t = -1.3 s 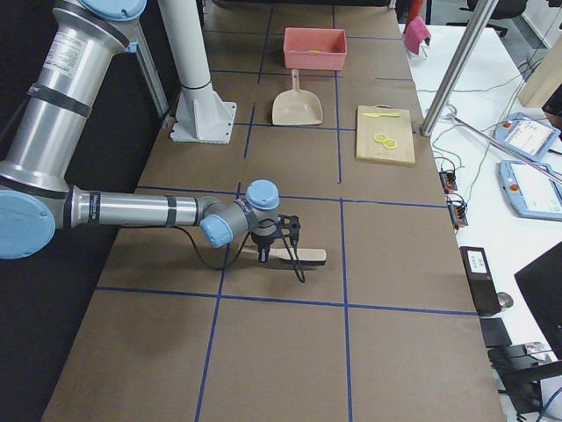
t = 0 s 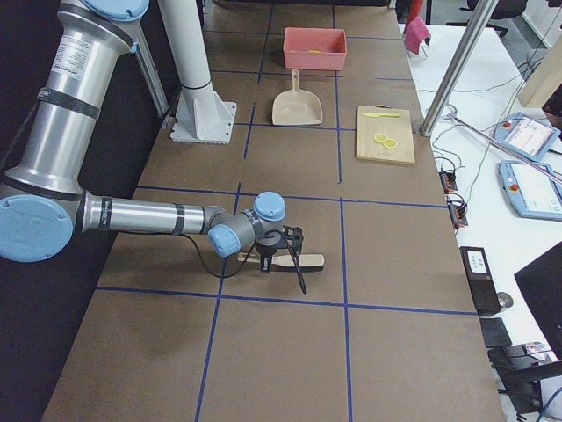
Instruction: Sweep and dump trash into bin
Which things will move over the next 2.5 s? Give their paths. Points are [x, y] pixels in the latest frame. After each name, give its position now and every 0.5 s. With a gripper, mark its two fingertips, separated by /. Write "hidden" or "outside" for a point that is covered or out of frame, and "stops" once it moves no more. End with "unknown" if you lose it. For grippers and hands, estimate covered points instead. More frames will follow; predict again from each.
robot's right gripper: [266, 259]/[266, 269] [274, 248]/[273, 272] [280, 268]/[281, 296] [287, 268]/[289, 300] [286, 263]/[286, 294] [285, 263]/[286, 293]

